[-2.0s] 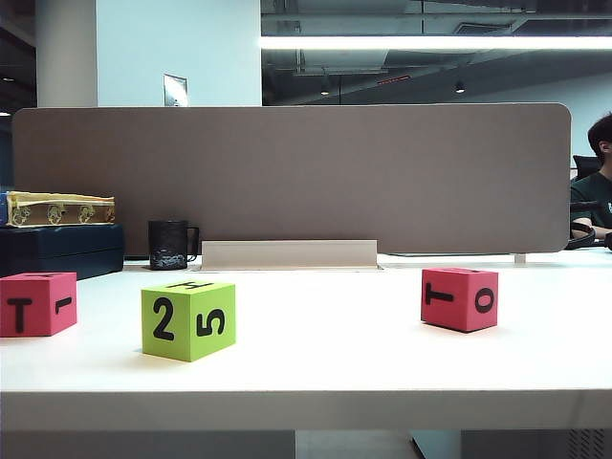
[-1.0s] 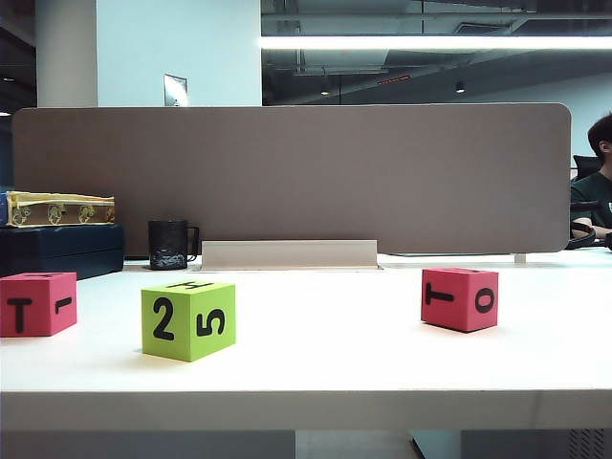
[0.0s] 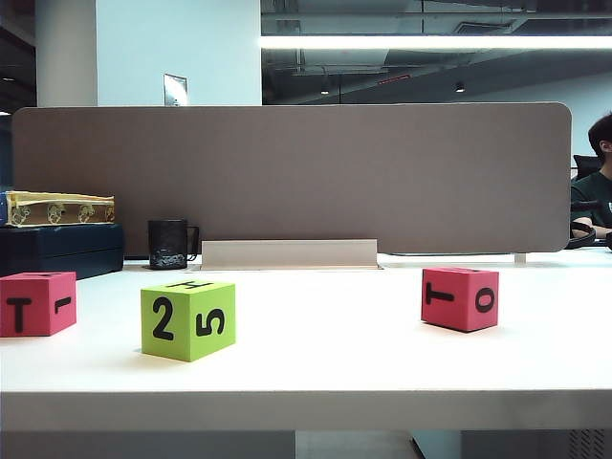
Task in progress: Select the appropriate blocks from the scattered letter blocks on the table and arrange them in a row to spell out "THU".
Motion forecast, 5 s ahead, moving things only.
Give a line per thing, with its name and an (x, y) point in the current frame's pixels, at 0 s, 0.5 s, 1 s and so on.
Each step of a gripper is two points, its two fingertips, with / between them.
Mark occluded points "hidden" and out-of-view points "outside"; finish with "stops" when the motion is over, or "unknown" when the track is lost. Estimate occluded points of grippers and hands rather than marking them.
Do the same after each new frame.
pink block with T, 1 and a drawing: (36, 304) (36, 304) (36, 304) (36, 304) (36, 304) (36, 304) (35, 304) (35, 304) (37, 304) (43, 296) (61, 291)
robot's left gripper: outside outside outside (23, 186)/(24, 186) (40, 235)/(41, 235) (46, 270)/(47, 270) (60, 260)/(60, 259) (45, 246)/(46, 246) (45, 270)/(45, 270) (72, 276)/(73, 276) (97, 263)/(97, 263)
robot's right gripper: outside outside outside (285, 33)/(285, 33) (277, 69)/(277, 69) (277, 83)/(277, 84) (281, 87)/(281, 87) stops

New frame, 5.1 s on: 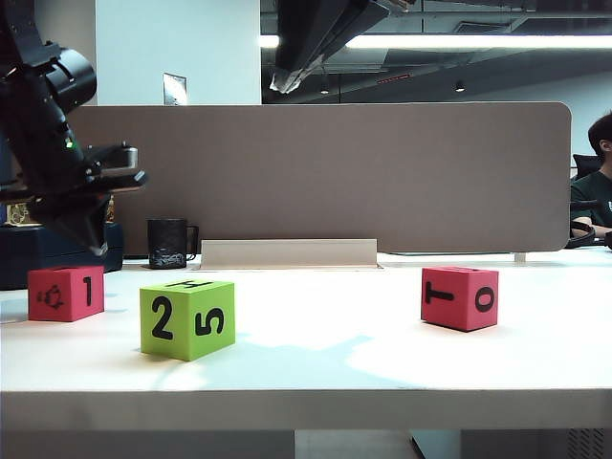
pink block with T, 1 and a drawing: (66, 294) (66, 294) (66, 294) (67, 294) (69, 294) (94, 294) (150, 295) (161, 295) (167, 295) stops
robot's left gripper: (100, 257)/(101, 257) (73, 205)/(103, 203) (39, 237)/(98, 233) (38, 286)/(96, 284) (50, 286)/(90, 284) (67, 287)/(107, 285) (132, 287)/(173, 284) (147, 286)/(189, 280) (145, 285)/(198, 277) (141, 249)/(206, 241) (123, 224)/(189, 215)
robot's right gripper: (282, 88)/(282, 88) (283, 89)/(283, 89) (284, 54)/(284, 54) (290, 60)/(290, 60) (290, 60)/(290, 60) (290, 60)/(290, 60) (295, 64)/(295, 64) (298, 65)/(298, 65) (298, 65)/(298, 65) (298, 65)/(298, 65) (307, 69)/(307, 69)

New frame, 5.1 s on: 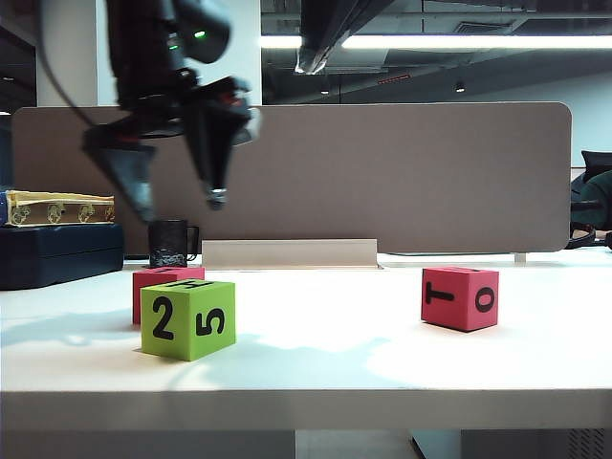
green block with H, 2 and 5: (188, 319) (188, 319) (189, 320) (190, 320) (194, 320) (211, 314) (236, 303) (245, 299) stops
robot's left gripper: (147, 225)/(212, 212) (145, 282)/(209, 282) (167, 289)/(231, 288) (168, 304)/(220, 304) (181, 303)/(221, 304) (201, 299)/(241, 300) (225, 273)/(262, 277) (222, 286)/(278, 294) (230, 196)/(278, 199) (171, 62)/(209, 56) (128, 36)/(165, 26)
robot's right gripper: (307, 69)/(307, 69) (322, 73)/(322, 73) outside outside outside outside outside outside (433, 18)/(433, 18) (460, 171)/(474, 170) (426, 249)/(474, 243)

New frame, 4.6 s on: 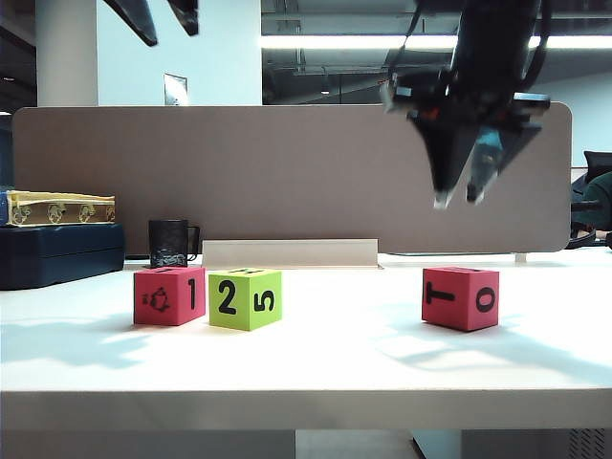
pink block with U, T and 0: (460, 299) (460, 299) (466, 298) (468, 297) (459, 298) (406, 298) (351, 299) (323, 300) (316, 300) stops
robot's left gripper: (155, 45)/(192, 37) (128, 36)/(165, 26) (127, 36)/(165, 26) (120, 16)/(157, 4) outside outside outside outside outside outside outside
robot's right gripper: (445, 200)/(473, 198) (426, 258)/(474, 252) (454, 279)/(506, 268) (447, 292)/(496, 284) (445, 298)/(488, 293) (386, 289)/(431, 293) (316, 290)/(362, 295) (293, 291)/(339, 298) (279, 279)/(345, 289) (338, 229)/(396, 231) (383, 282)/(383, 282)

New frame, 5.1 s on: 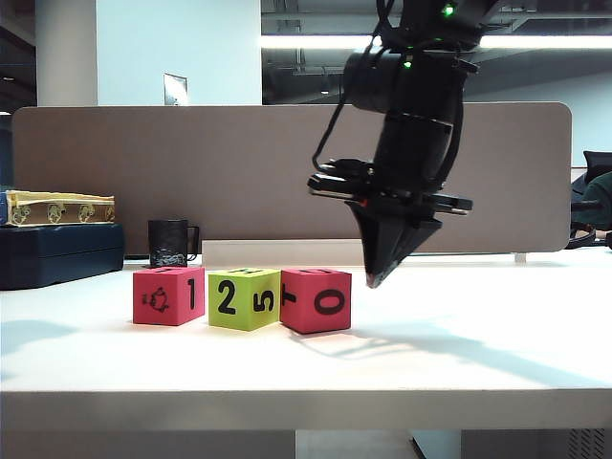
green block with H, 2 and 5: (245, 299) (244, 299) (237, 297) (231, 296) (219, 296) (215, 295) stops
pink block with U, T and 0: (316, 300) (307, 300) (288, 300) (275, 300) (265, 298) stops
robot's right gripper: (373, 288)/(374, 288) (348, 281)/(349, 281) (319, 284)/(319, 284) (307, 289)/(308, 289) (296, 292)/(297, 293) (307, 290)/(307, 290) (330, 253)/(331, 253) (255, 263)/(255, 263) (252, 305)/(252, 305) (250, 294)/(250, 294) (258, 314)/(258, 314)

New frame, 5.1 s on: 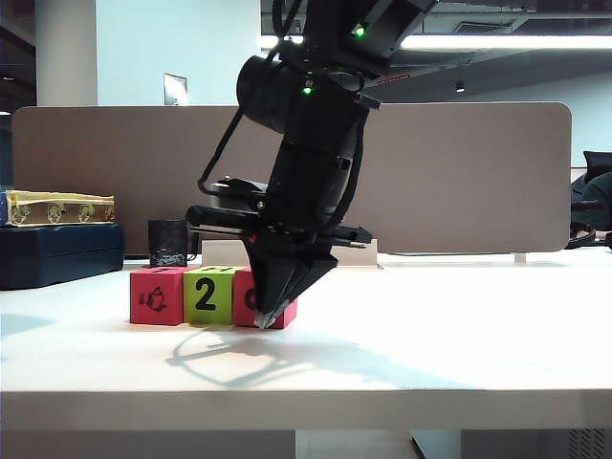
pink block with T, 1 and a drawing: (164, 296) (164, 296) (164, 296) (164, 296) (161, 296) (148, 296) stops
green block with H, 2 and 5: (214, 295) (214, 295) (214, 295) (214, 295) (211, 294) (199, 294) stops
pink block with U, T and 0: (265, 296) (265, 296) (265, 296) (265, 296) (262, 295) (250, 291) (244, 295) stops
robot's left gripper: outside outside (96, 147)/(96, 147) (111, 243)/(112, 243) (114, 223)/(115, 223) (113, 223)/(114, 223) (113, 223)/(114, 223) (95, 117)/(96, 117) (0, 16)/(1, 15) outside outside
robot's right gripper: (259, 321)/(260, 321) (285, 169)/(286, 169) (321, 219)/(321, 219) (297, 262)/(297, 262) (299, 286)/(299, 286) (277, 271)/(277, 271) (303, 284)/(304, 284) (317, 144)/(317, 144) (318, 81)/(319, 81) (413, 25)/(414, 25) outside

